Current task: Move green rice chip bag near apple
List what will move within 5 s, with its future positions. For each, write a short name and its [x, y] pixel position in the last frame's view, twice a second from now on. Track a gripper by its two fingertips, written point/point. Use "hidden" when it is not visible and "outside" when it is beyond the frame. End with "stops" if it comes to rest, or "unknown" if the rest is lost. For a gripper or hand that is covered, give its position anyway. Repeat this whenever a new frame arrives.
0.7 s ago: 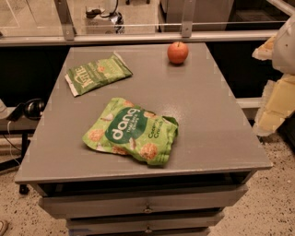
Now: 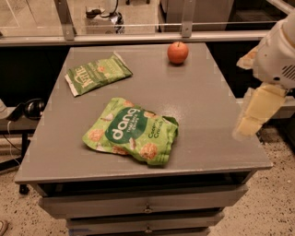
green Dang rice chip bag: [133, 132] [133, 132] [133, 132] [133, 132] [131, 130] [131, 127] [136, 126] [151, 105] [159, 96] [167, 88] [184, 76]
robot gripper with yellow fingers: [239, 136]/[239, 64] [202, 142]/[216, 80] [175, 146]/[196, 95] [154, 150]/[177, 111] [147, 148]/[163, 125] [148, 145]/[155, 134] [153, 141]/[157, 135] [173, 118]/[175, 113] [181, 109]/[183, 104] [187, 102]/[189, 97] [200, 87]/[202, 83]

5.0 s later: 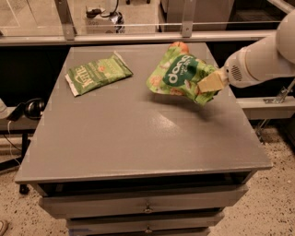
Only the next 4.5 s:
green Dang rice chip bag: [184, 76] [199, 67] [207, 64] [209, 64] [207, 65] [209, 67] [211, 68] stops
robot gripper with yellow fingers: [200, 87]/[202, 83] [212, 77]/[213, 73] [218, 73]/[219, 69] [220, 72]/[221, 68] [218, 73]/[218, 69] [212, 76]/[216, 65] [207, 78]/[213, 62] [205, 81]/[212, 60] [208, 82]/[217, 62] [216, 83]/[227, 67]

